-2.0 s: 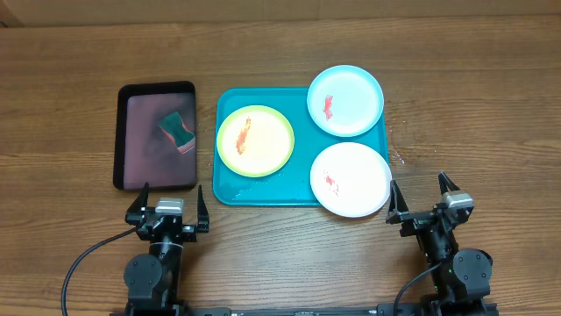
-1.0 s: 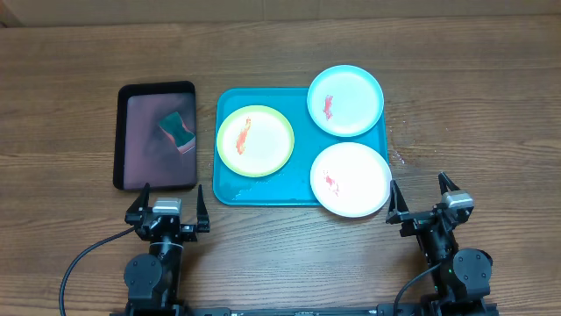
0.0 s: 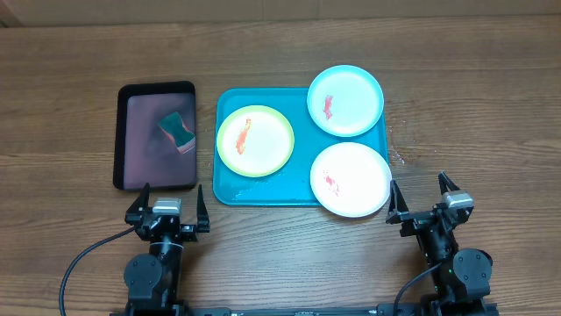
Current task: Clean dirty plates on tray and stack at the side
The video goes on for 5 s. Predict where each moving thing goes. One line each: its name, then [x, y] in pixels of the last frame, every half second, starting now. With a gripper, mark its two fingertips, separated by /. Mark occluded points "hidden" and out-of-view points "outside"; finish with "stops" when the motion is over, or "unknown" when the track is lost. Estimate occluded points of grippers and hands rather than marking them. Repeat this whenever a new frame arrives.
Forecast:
robot's left gripper: [150, 186]/[198, 187] [150, 186]/[198, 187] [170, 181]/[215, 188] [169, 173]/[220, 191] [229, 104]/[285, 130] [267, 83]/[313, 110] [203, 99]/[253, 97] [188, 114]/[222, 99] [174, 114]/[199, 100] [164, 121]/[182, 110] [170, 125]/[182, 117]
robot's right gripper: [393, 181]/[440, 174] [393, 181]/[440, 174] [393, 181]/[439, 174] [386, 184]/[432, 171] [391, 166]/[441, 152] [377, 118]/[424, 110] [359, 111]/[401, 104] [353, 107]/[386, 110] [324, 119]/[355, 120] stops

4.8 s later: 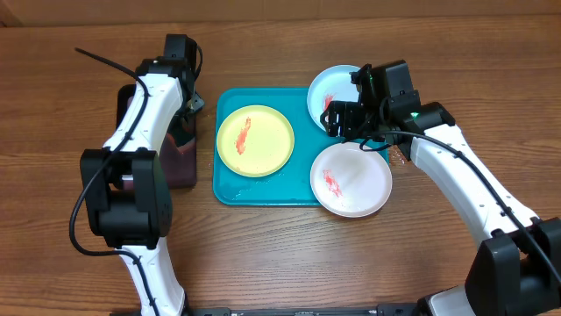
green and pink sponge: [177, 132] [178, 134] [180, 137] [176, 119] [252, 117] [252, 119] [252, 122] [251, 127] [246, 136] [248, 144] [249, 139]
robot's left gripper: [168, 123]/[182, 114] [174, 134]/[184, 126] [181, 134]/[181, 134] [172, 110]/[172, 110] [250, 106]/[251, 106] [254, 105]/[254, 105] [255, 112]/[255, 112] [254, 121]/[254, 121] [238, 137]/[238, 137] [252, 141]/[253, 141] [247, 130]/[247, 130]
robot's right gripper: [324, 122]/[355, 123] [324, 122]/[355, 123] [324, 122]/[355, 123] [324, 121]/[354, 122] [343, 118]/[364, 124] [312, 127]/[324, 131] [293, 140]/[304, 144] [294, 146]/[296, 147] stops

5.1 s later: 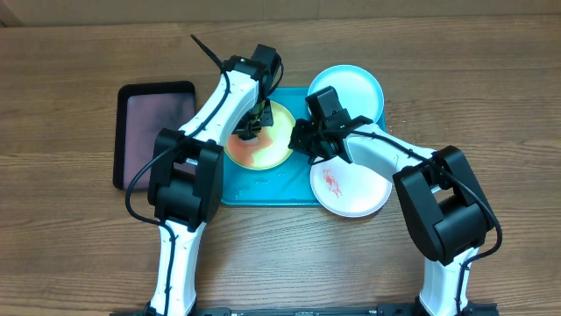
green and pink sponge: [248, 138] [266, 139] [240, 144] [256, 149] [258, 145] [259, 142] [257, 141] [255, 141] [254, 145] [260, 146] [244, 143]
robot's left gripper: [245, 132]/[245, 132] [268, 133]/[269, 133] [233, 140]/[233, 139] [258, 137]/[258, 137] [227, 144]/[227, 144] [264, 130]/[265, 130] [234, 139]/[234, 139] [265, 142]/[265, 142] [239, 142]/[240, 142] [270, 141]/[270, 141] [235, 132]/[235, 132]

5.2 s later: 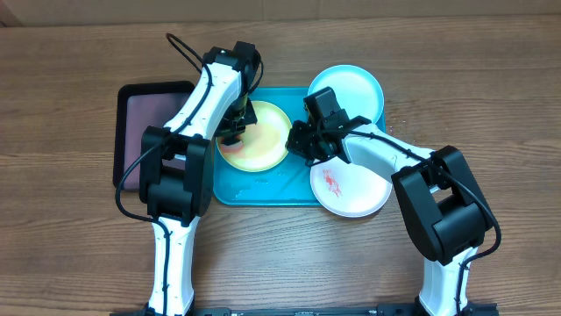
green and pink sponge: [231, 143] [236, 132] [229, 110] [217, 103] [217, 102] [218, 100] [218, 99] [219, 98] [219, 97] [221, 98] [224, 98]
yellow plate: [254, 136] [254, 132] [263, 133] [281, 135] [299, 140] [295, 113] [292, 108] [295, 139] [382, 106] [413, 109] [425, 125]
robot's left gripper: [229, 136]/[230, 136] [237, 127]/[237, 127] [230, 100]/[230, 100] [217, 95]/[217, 95] [217, 94]/[217, 94] [218, 92]/[218, 92] stops
robot's right gripper: [292, 148]/[294, 148] [291, 138]/[296, 140] [304, 149]/[304, 149] [333, 134]/[333, 134] [340, 138]/[340, 138] [334, 129]/[334, 129] [325, 128]/[326, 128] [337, 148]/[337, 148] [423, 117]/[423, 117] [479, 159]/[479, 159] [459, 149]/[474, 164]

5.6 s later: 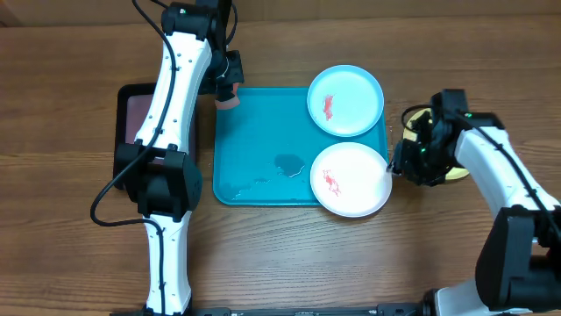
green and pink sponge: [227, 98] [226, 98] [226, 98] [226, 98] [226, 98] [229, 102] [236, 112] [243, 123] [250, 139] [256, 153] [262, 152]
white plate: [351, 179] [353, 180] [335, 170] [310, 159] [297, 154] [286, 151] [281, 151] [275, 150] stops
robot's left gripper: [226, 90]/[226, 90] [226, 90]/[226, 90] [226, 90]/[226, 90] [226, 90]/[226, 90] [226, 90]/[226, 90] [226, 90]/[226, 90] [225, 91]/[226, 91] [240, 109]/[240, 109] [254, 142]/[254, 142] [269, 158]/[269, 158] [250, 150]/[251, 150]
robot's right gripper: [392, 171]/[411, 177] [394, 183]/[396, 184] [388, 181]/[388, 181] [334, 163]/[334, 163] [313, 166]/[329, 174] [327, 149]/[340, 152] [321, 159]/[322, 159] [316, 160]/[316, 160] stops

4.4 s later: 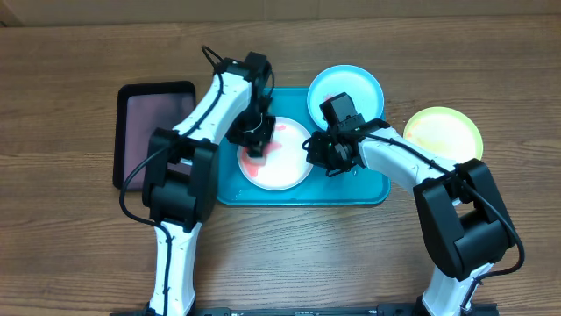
green and pink sponge: [255, 154] [261, 152] [267, 150] [270, 151] [259, 158] [264, 148] [259, 147] [251, 150] [243, 145] [218, 110] [210, 100]
white plate: [275, 153] [275, 151] [275, 149] [275, 148] [272, 153] [274, 149] [274, 149] [273, 151] [271, 151] [272, 147] [285, 139]
robot's left gripper: [260, 152]/[260, 152] [266, 152]/[266, 152] [252, 155]/[252, 155] [268, 137]/[268, 137] [252, 152]/[252, 152] [270, 139]/[270, 139] [252, 154]/[252, 154] [261, 146]/[261, 146] [240, 135]/[240, 135] [217, 95]/[217, 95] [209, 92]/[210, 92]
robot's right gripper: [316, 160]/[316, 160] [316, 158]/[316, 158] [314, 160]/[314, 160] [315, 159]/[315, 159] [314, 160]/[314, 160] [315, 159]/[315, 159] [314, 161]/[314, 161] [315, 160]/[315, 160] [313, 160]/[313, 160] [317, 155]/[317, 155] [330, 144]/[330, 144]

